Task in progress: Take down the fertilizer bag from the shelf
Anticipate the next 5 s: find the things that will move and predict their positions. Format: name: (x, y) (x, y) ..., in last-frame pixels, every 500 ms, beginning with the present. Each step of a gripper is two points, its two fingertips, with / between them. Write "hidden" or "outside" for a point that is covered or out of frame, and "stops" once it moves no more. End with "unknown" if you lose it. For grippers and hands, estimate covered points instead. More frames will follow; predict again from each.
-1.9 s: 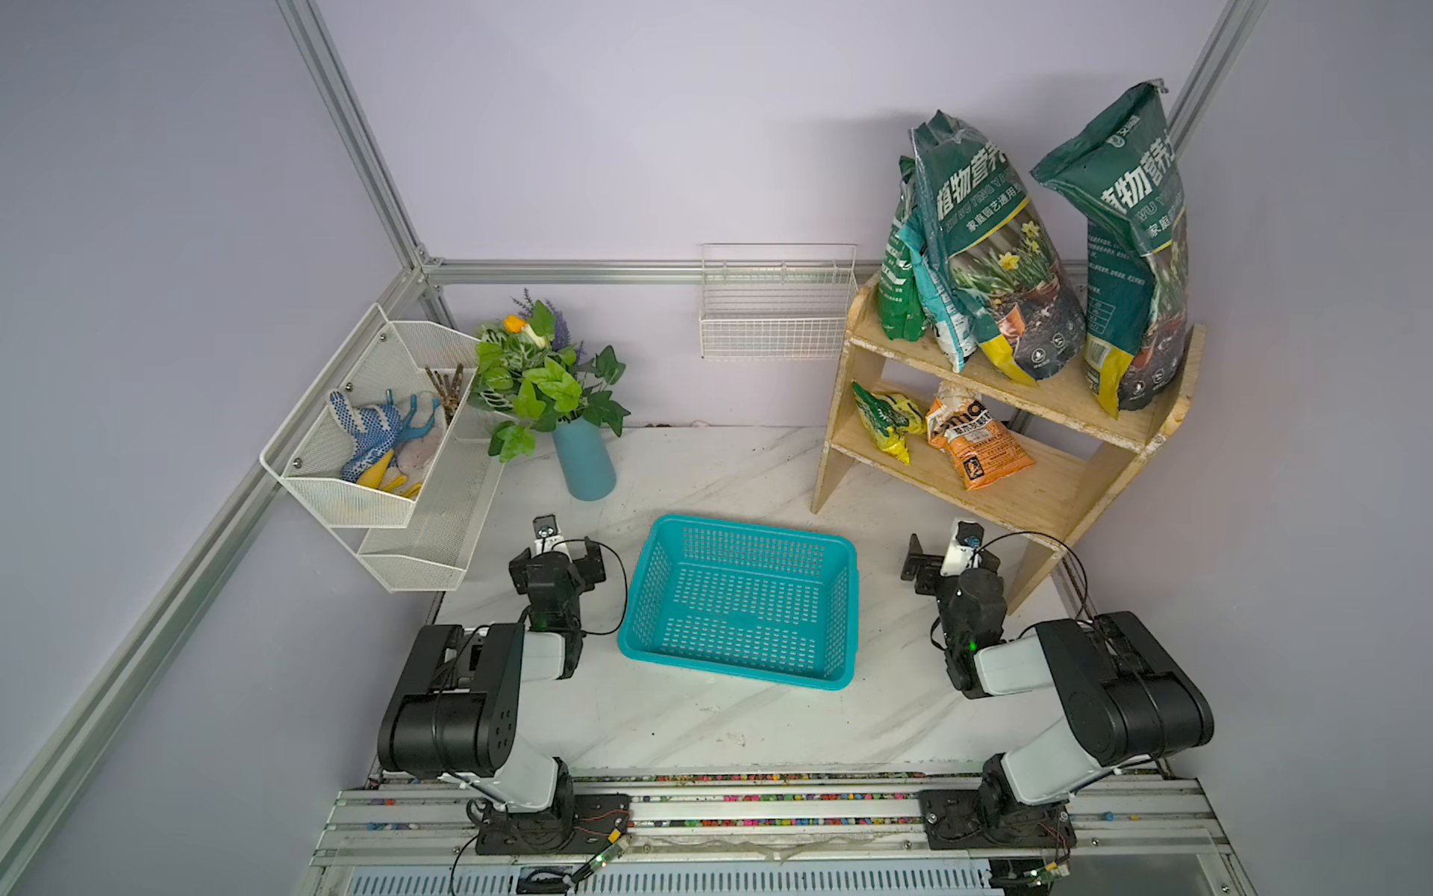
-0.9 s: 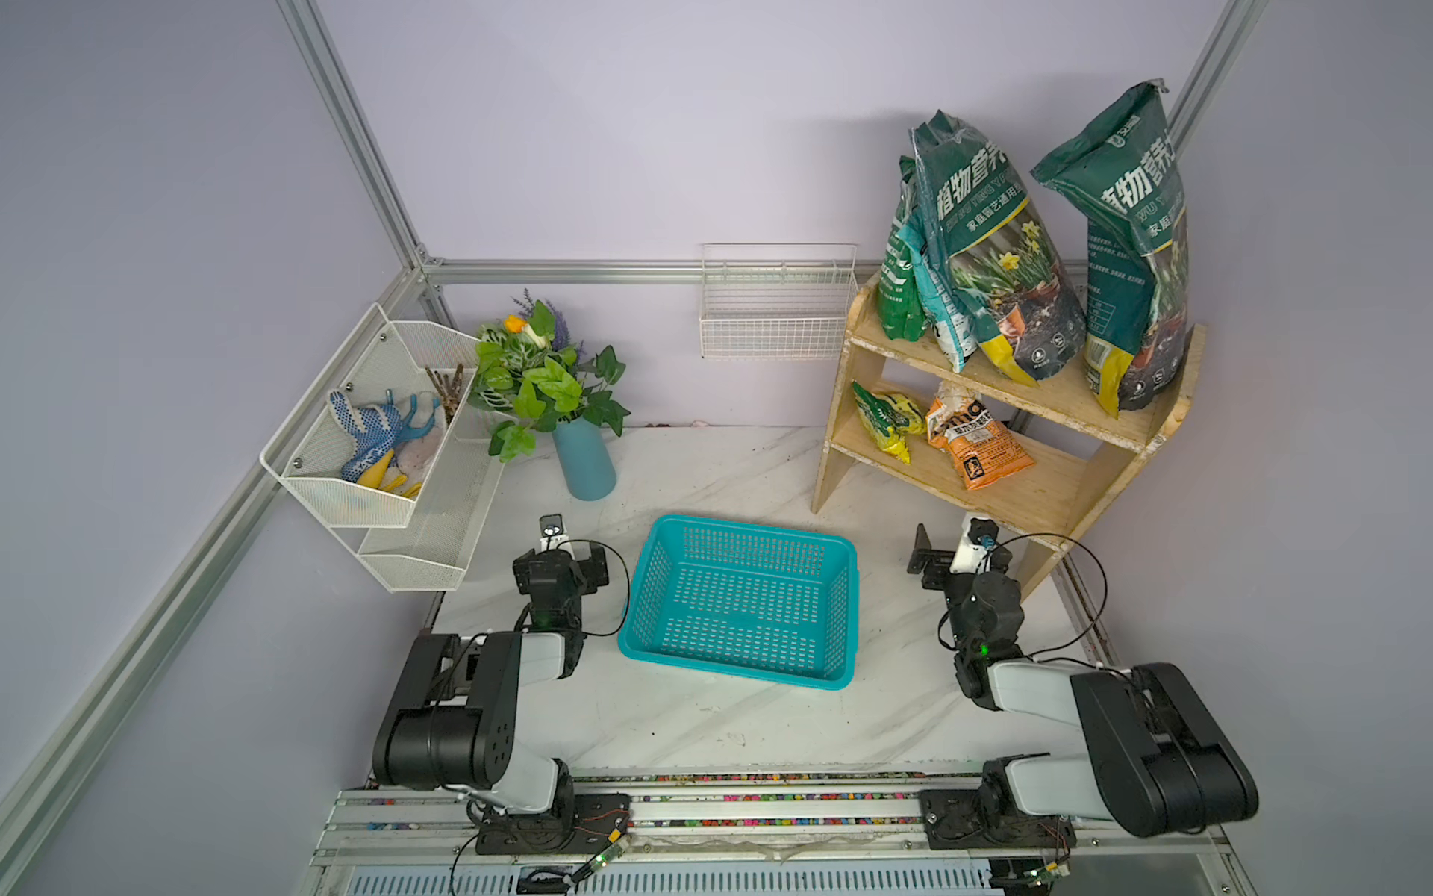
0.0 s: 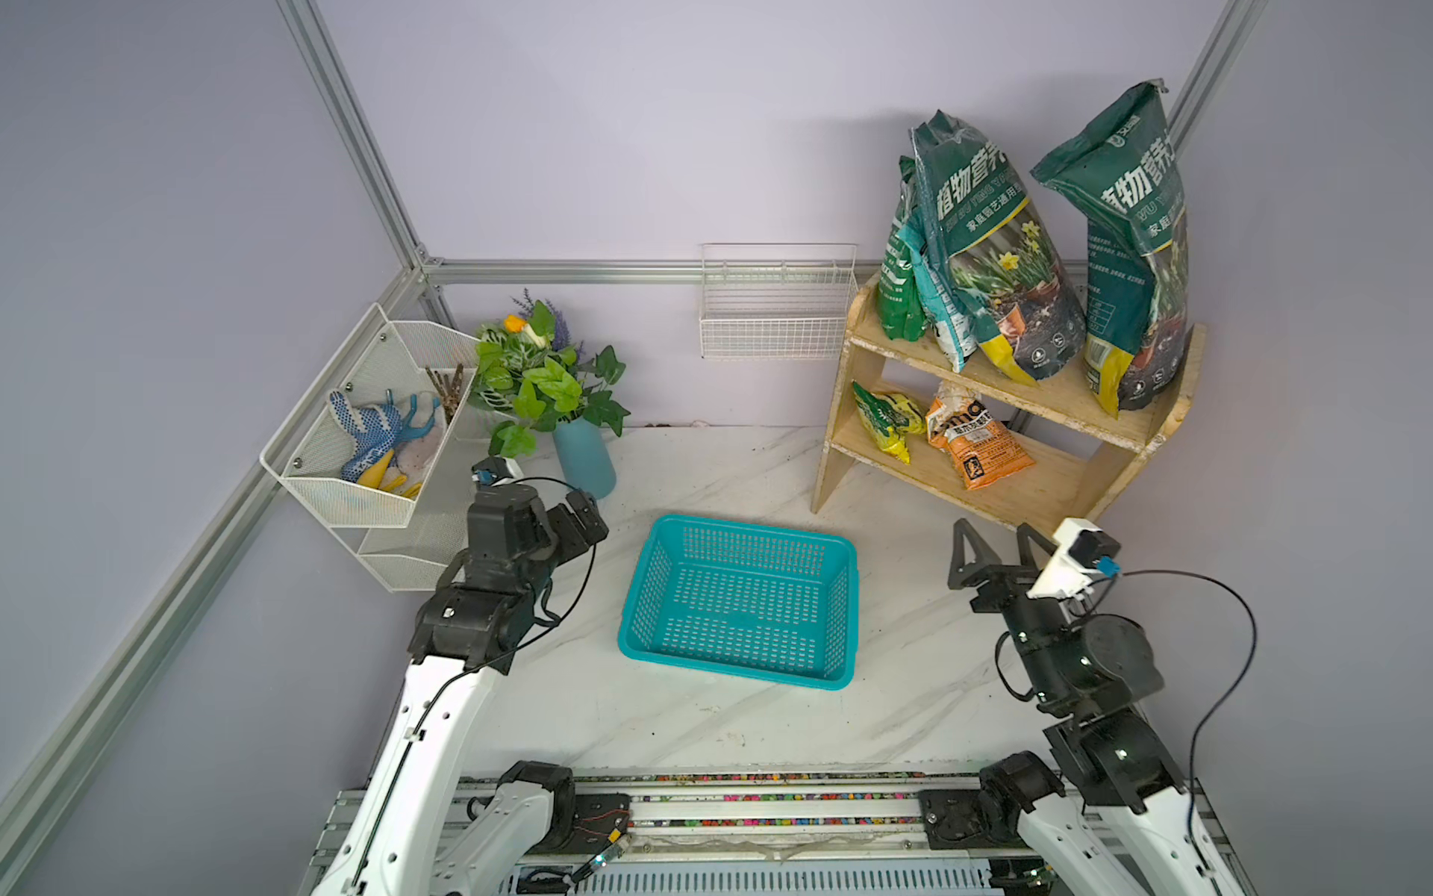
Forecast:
large dark green soil bag: (1128, 246) (1128, 246) (1128, 246) (1128, 246) (1123, 245) (1133, 242) (1171, 284) (1121, 369) (1068, 441) (977, 455) (855, 490)
robot's left gripper: (532, 527)/(591, 497) (514, 540)/(584, 524) (530, 563)/(596, 548) (525, 574)/(591, 558) (524, 574)/(591, 559) (523, 575)/(589, 558) (521, 575)/(587, 558) stops
robot's right gripper: (959, 522)/(1018, 526) (1170, 374)/(1262, 402) (1057, 303)/(1161, 318) (1115, 270)/(1224, 291) (1100, 267)/(1191, 286) (1144, 276)/(1147, 276) (1190, 318)/(1193, 319) (1192, 406)/(1195, 407) (1091, 464)/(1094, 465) (1020, 457)/(1021, 457) (923, 481)/(925, 481)

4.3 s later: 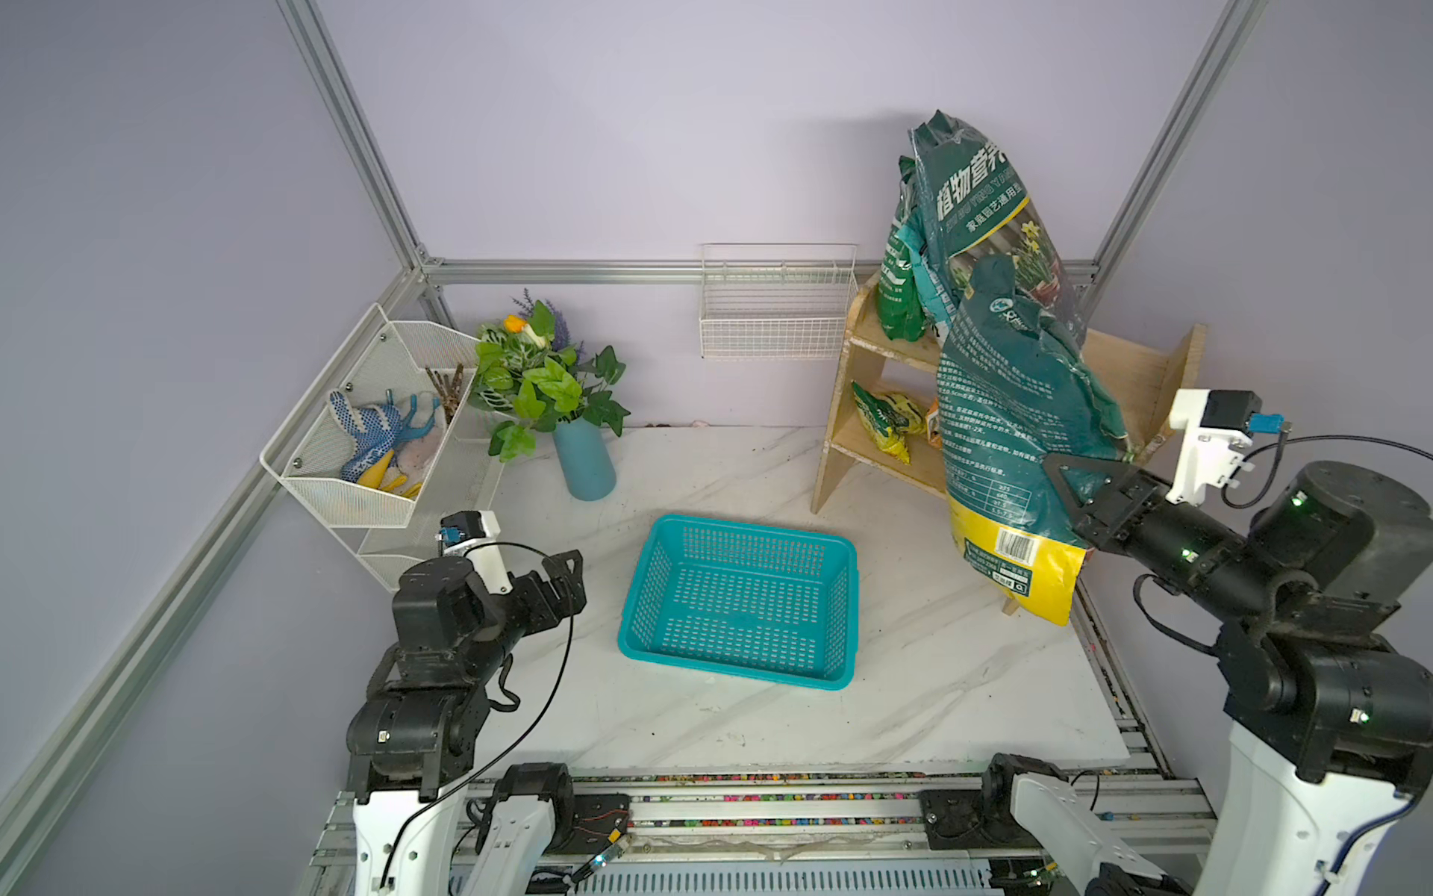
large dark green soil bag: (1025, 441) (904, 476) (792, 498) (727, 474) (692, 484) (672, 496) (654, 516) (643, 522) (633, 529) stops
robot's right gripper: (1050, 456)/(1052, 457) (1001, 467)/(1003, 467) (807, 507)/(809, 506) (743, 484)/(745, 483) (713, 496)/(715, 495) (690, 512)/(692, 512) (679, 538)/(682, 537) (668, 547)/(670, 547) (609, 571)/(650, 550) (580, 584)/(624, 556) (622, 530)/(680, 496)

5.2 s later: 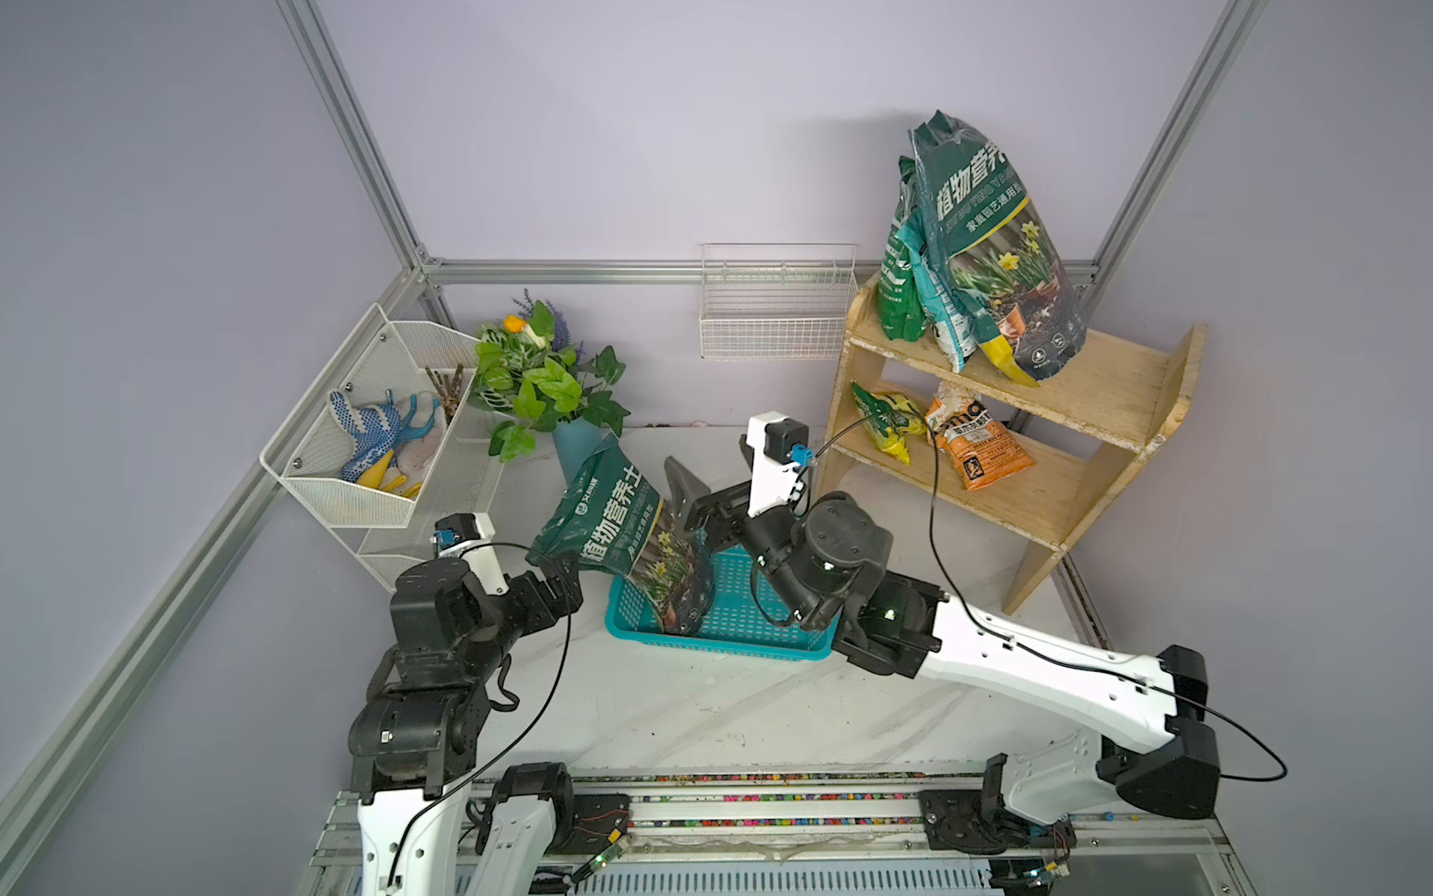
large dark green soil bag: (996, 249) (996, 249) (996, 249) (996, 246) (999, 243) (1005, 242) (1023, 242) (1055, 246) (975, 281) (889, 314) (796, 387)
robot's right gripper: (666, 464)/(737, 440) (844, 351)/(931, 352) (917, 323)/(1006, 326) (936, 320)/(1022, 317) (964, 314)/(1050, 313) (1016, 306)/(1021, 307) (1025, 309)/(1033, 310) (1079, 335)/(1088, 337) (1012, 360)/(1022, 361) (943, 392)/(953, 390) (812, 444)/(820, 442)

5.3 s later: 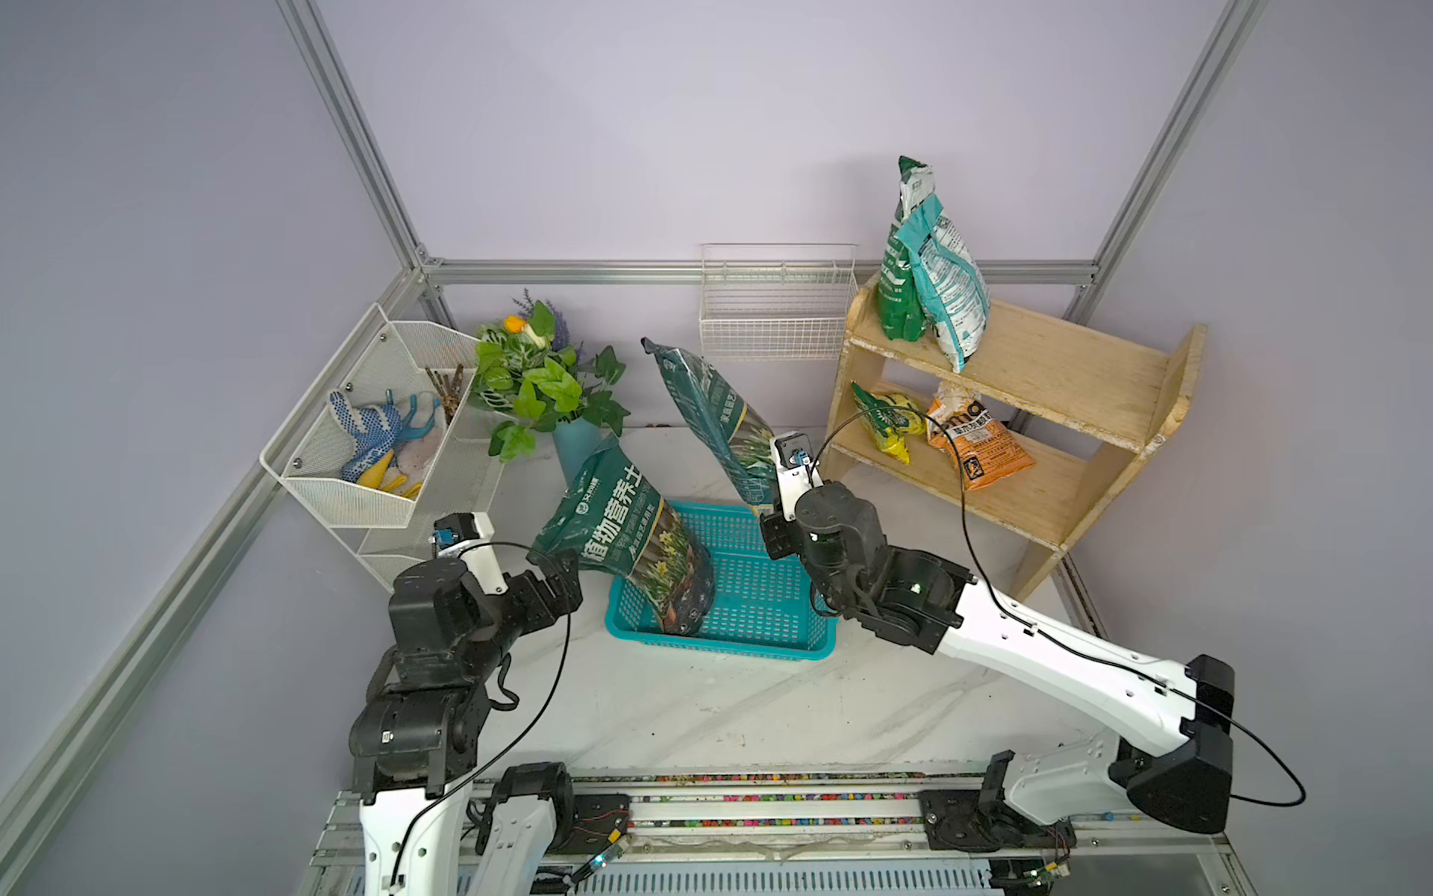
large dark green soil bag: (737, 437) (723, 435) (694, 459) (679, 483) (674, 495) (677, 509) (683, 528) (683, 535) (682, 536) (675, 540) (670, 541)
robot's right gripper: (774, 477)/(781, 475) (757, 480)/(764, 478) (733, 506)/(739, 504) (716, 526)/(723, 523) (711, 543)/(718, 541) (710, 564)/(716, 562) (706, 579)/(714, 577) (657, 608)/(701, 583) (654, 543)/(706, 526) (651, 494)/(690, 488) (617, 523)/(658, 510)

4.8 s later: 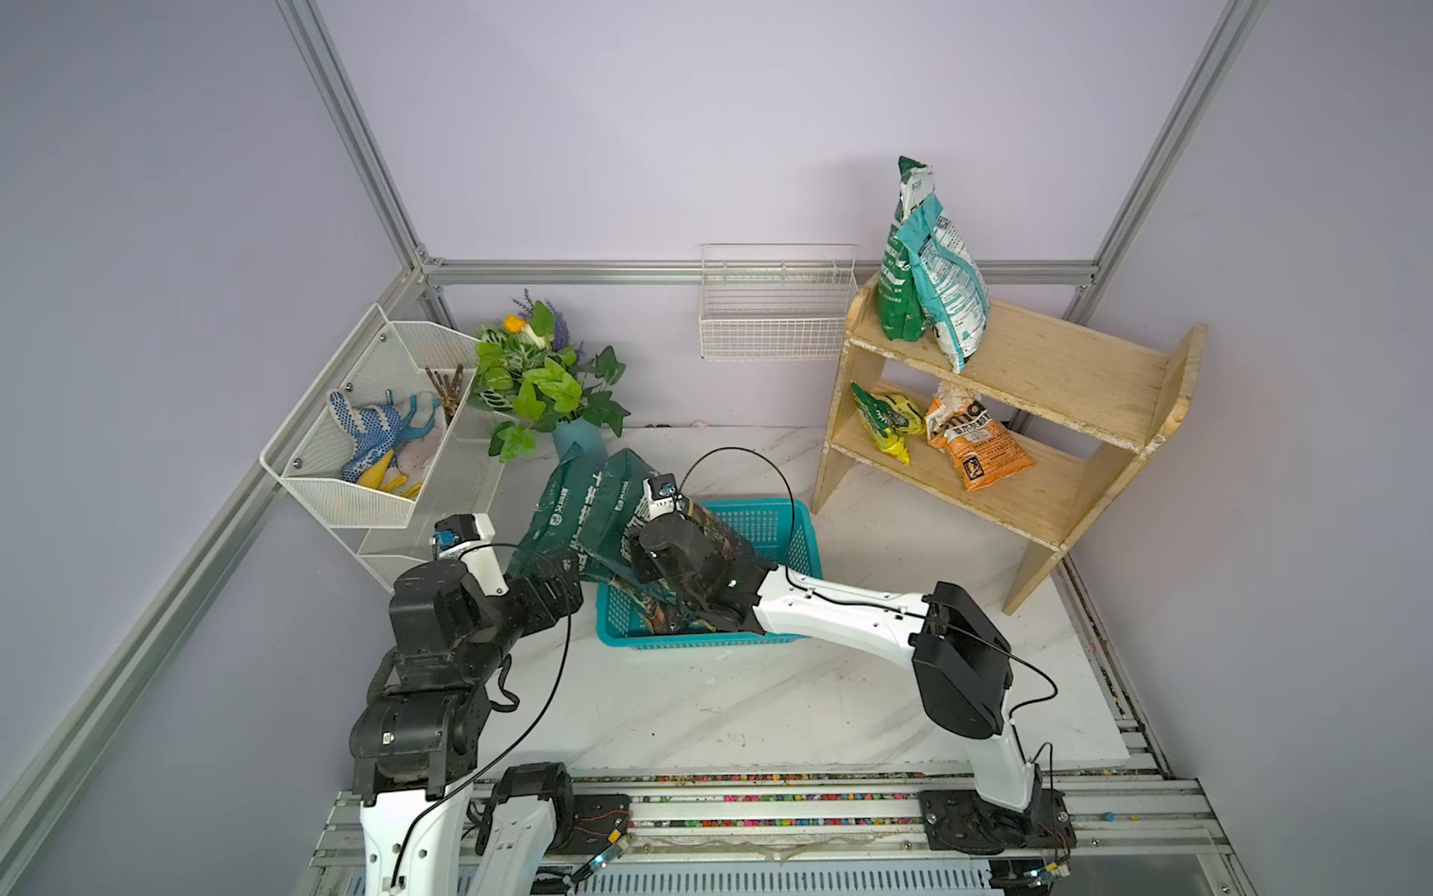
light blue and white fertilizer bag: (947, 284) (947, 284) (947, 284) (947, 284) (947, 284) (947, 284) (945, 282) (946, 279) (959, 279) (978, 282) (985, 302)
robot's right gripper: (628, 532)/(659, 523) (673, 441)/(737, 426) (843, 343)/(935, 340) (895, 296)/(989, 293) (903, 301)/(978, 296) (914, 296)/(994, 292) (908, 298)/(986, 294) (934, 299)/(971, 298) (951, 296)/(971, 296) (975, 310)/(995, 311) (991, 332)/(1010, 335)

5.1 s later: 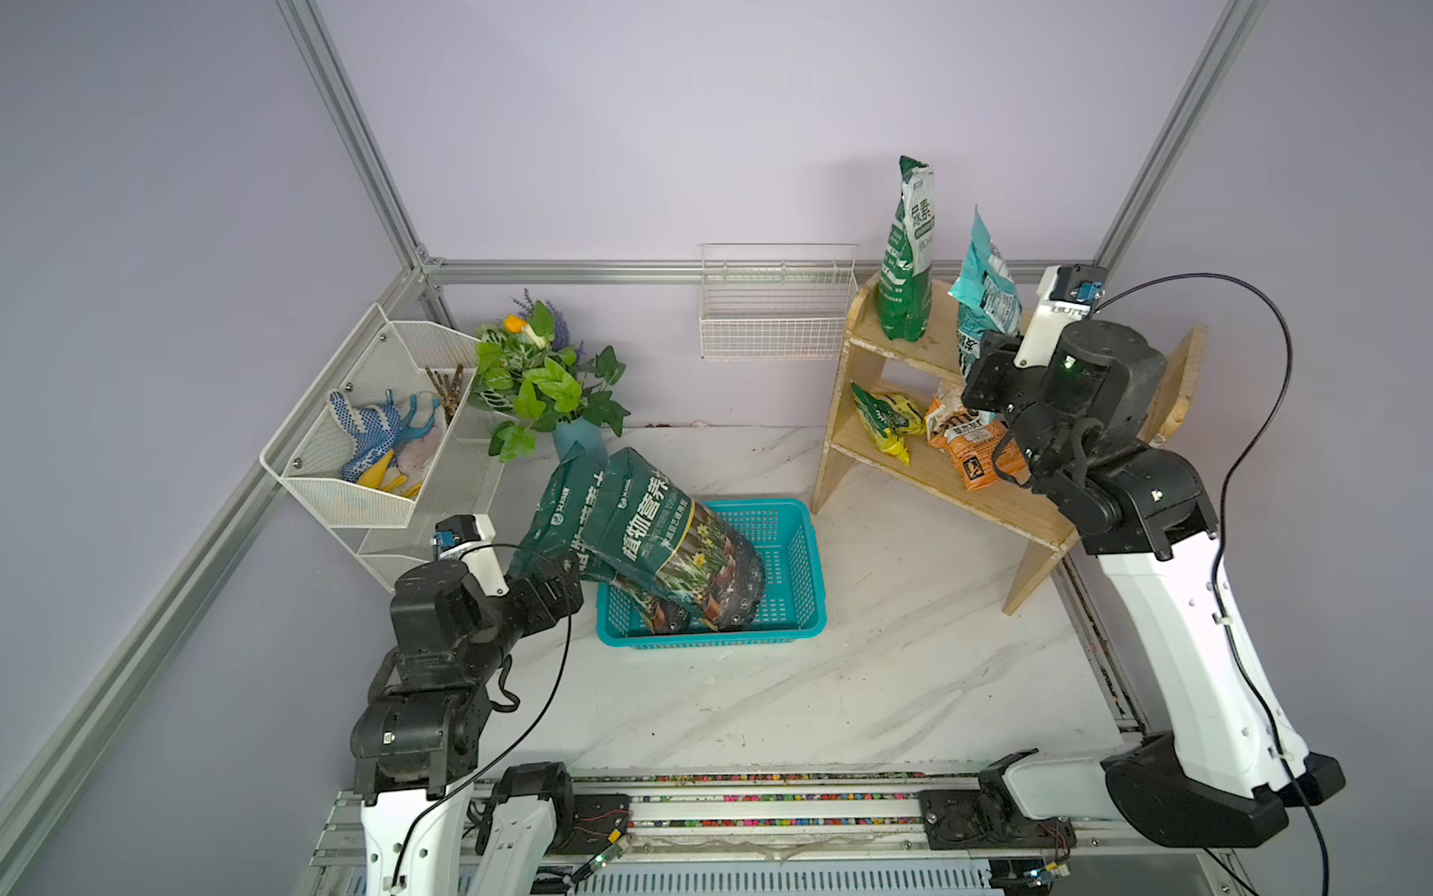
light blue and white fertilizer bag: (985, 305) (869, 356) (806, 416) (773, 467) (750, 491) (748, 508) (748, 518) (745, 520) (745, 527) (771, 547) (781, 556)
robot's right gripper: (984, 335)/(1003, 338) (876, 382)/(894, 379) (805, 446)/(820, 442) (778, 488)/(791, 483) (760, 511)/(772, 506) (753, 519)/(764, 516) (754, 530)/(765, 527) (749, 534)/(761, 531) (729, 542)/(759, 530) (711, 541)/(754, 519) (757, 501)/(794, 499)

